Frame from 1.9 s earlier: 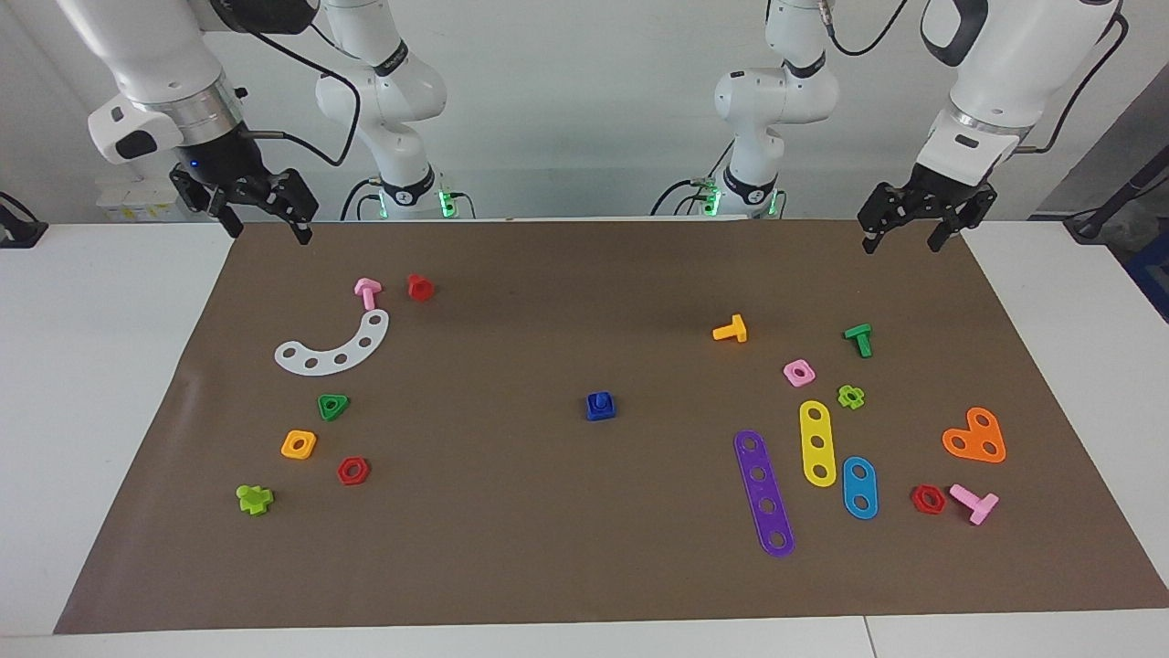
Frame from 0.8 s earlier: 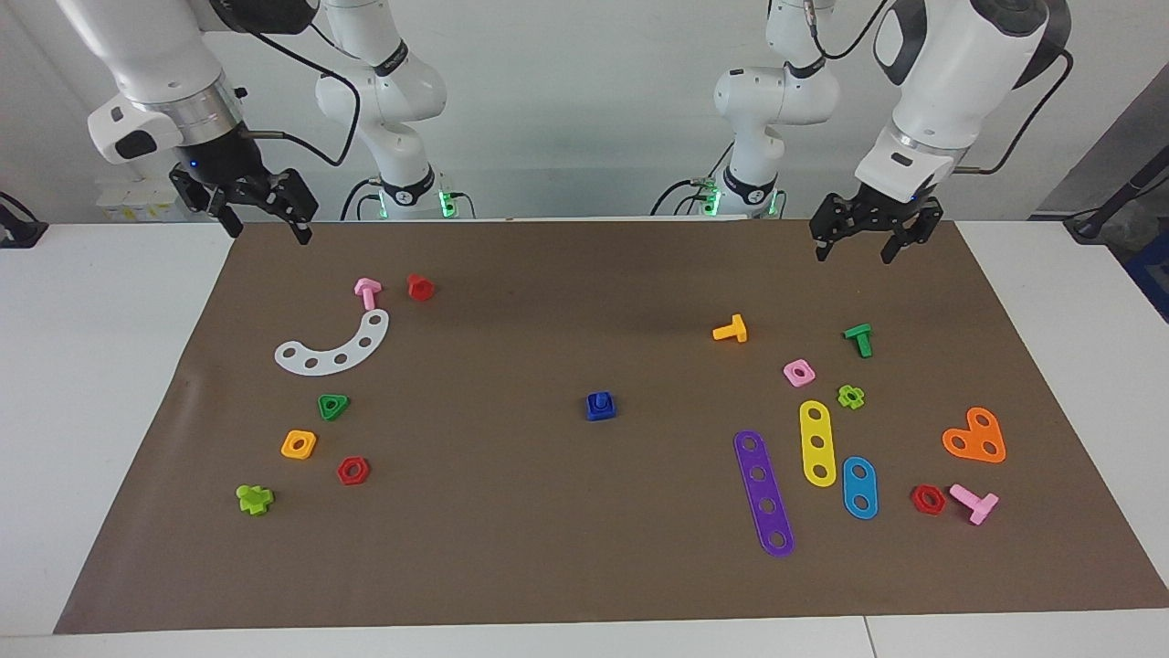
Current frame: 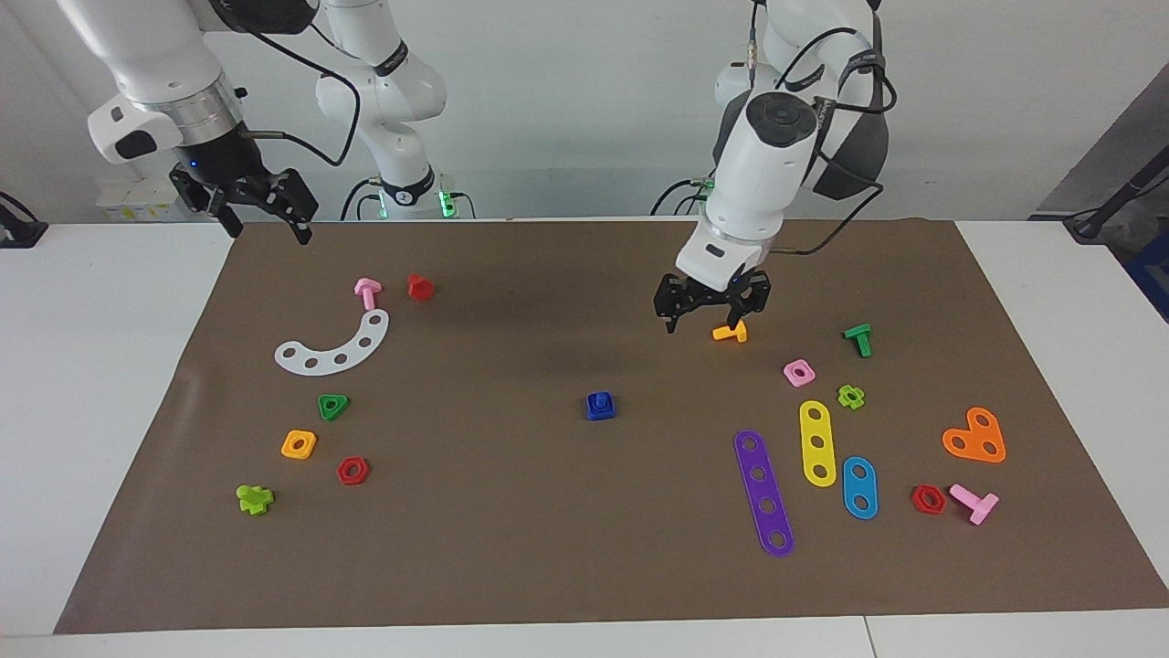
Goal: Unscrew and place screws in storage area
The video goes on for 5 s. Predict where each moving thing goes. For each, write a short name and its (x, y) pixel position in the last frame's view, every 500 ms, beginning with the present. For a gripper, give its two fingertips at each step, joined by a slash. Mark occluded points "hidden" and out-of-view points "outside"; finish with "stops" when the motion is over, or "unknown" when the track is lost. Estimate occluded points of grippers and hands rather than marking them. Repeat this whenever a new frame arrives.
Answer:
blue square nut: (599, 402) (599, 402) (599, 402) (599, 402) (599, 402) (599, 402) (599, 402) (600, 398) (601, 393) (651, 405) (729, 408)
robot's left gripper: (673, 328)/(730, 325) (612, 381)/(664, 375) (592, 403)/(639, 398) (580, 401)/(624, 398) (581, 406)/(621, 403) (583, 406)/(615, 404) (585, 405)/(609, 404) (585, 404)/(610, 402) (588, 396)/(612, 395) (618, 400)/(644, 396) (716, 406)/(742, 403)
robot's right gripper: (238, 232)/(303, 239) (238, 232)/(303, 239) (238, 232)/(302, 239) (238, 233)/(302, 240) (238, 233)/(302, 240) (238, 233)/(303, 240) (238, 234)/(303, 241) (239, 234)/(303, 241) (239, 234)/(303, 241) (239, 234)/(303, 241) (262, 247)/(327, 252)

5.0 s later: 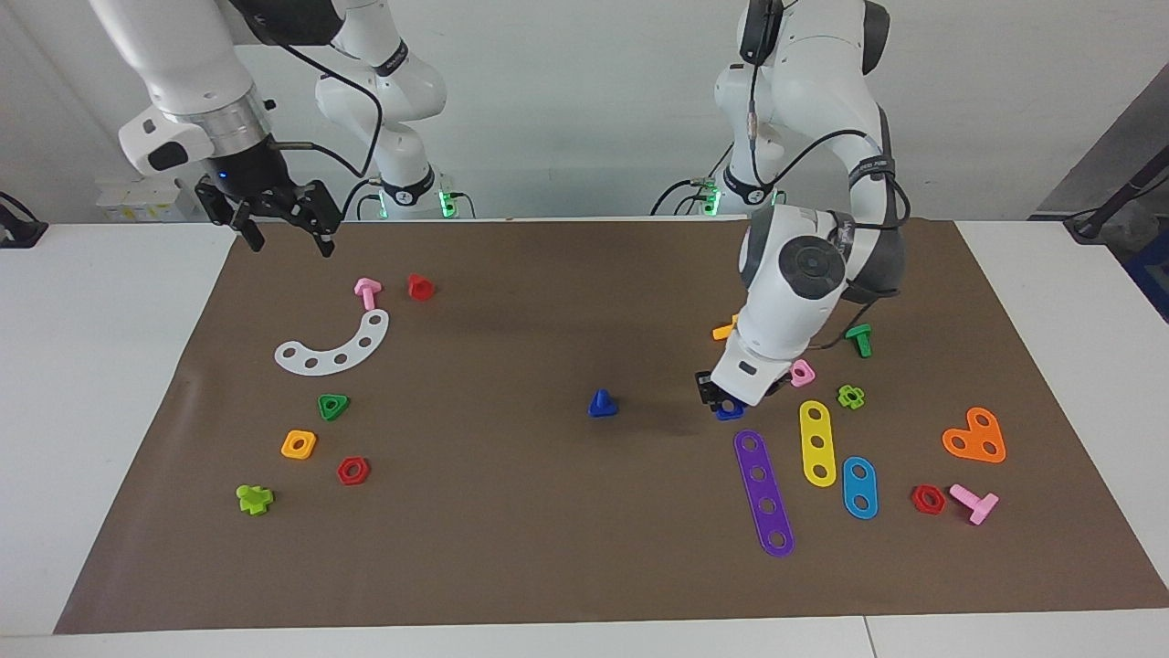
blue triangular-head screw: (601, 406) (601, 406) (601, 406) (601, 406) (601, 406) (601, 406) (601, 406) (603, 404) (584, 397) (446, 389) (379, 395)
robot's left gripper: (716, 406)/(742, 403) (743, 402)/(769, 402) (743, 393)/(793, 393) (806, 356)/(860, 355) (855, 297)/(909, 295) (863, 264)/(919, 262) (864, 259)/(922, 258) (866, 256)/(926, 257) stops
robot's right gripper: (262, 247)/(327, 252) (440, 328)/(501, 330) (569, 383)/(622, 379) (581, 398)/(619, 395) (586, 402)/(614, 399) (591, 401)/(615, 398) (592, 403)/(616, 400) (598, 402)/(608, 401) (581, 395)/(592, 394) (407, 380)/(420, 380) (364, 386)/(375, 387)

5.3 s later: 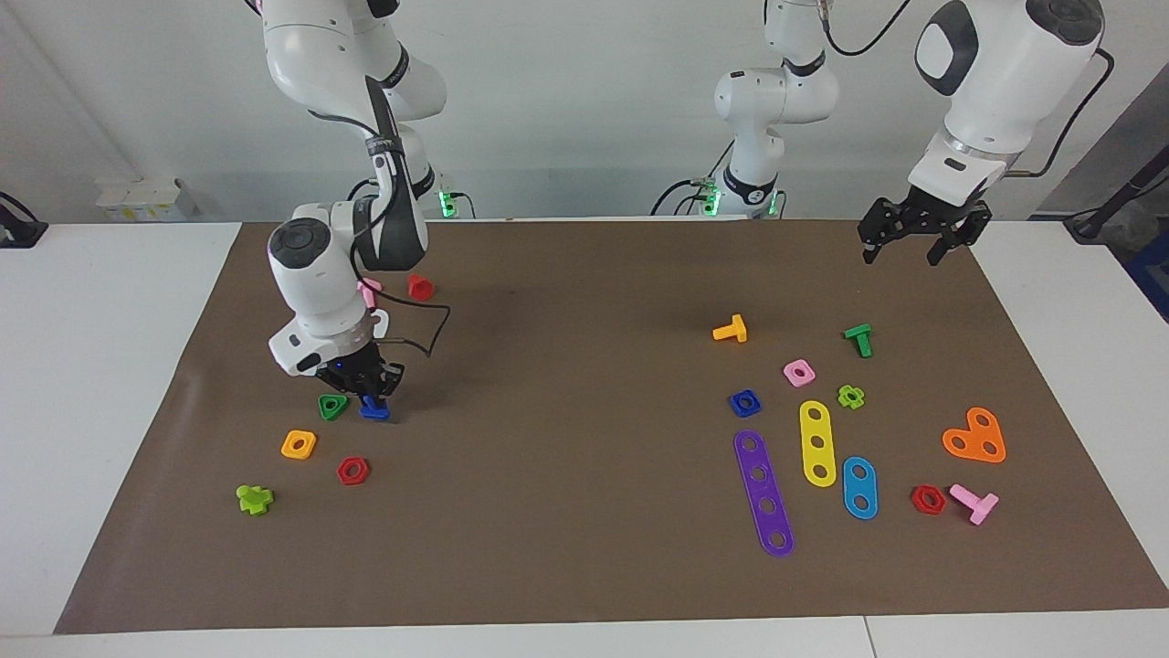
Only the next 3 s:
robot's right gripper: (368, 402)/(378, 403) (355, 406)/(378, 408) (304, 384)/(360, 391) (246, 284)/(309, 294) (229, 235)/(295, 244) (234, 235)/(299, 243) (238, 236)/(304, 243)

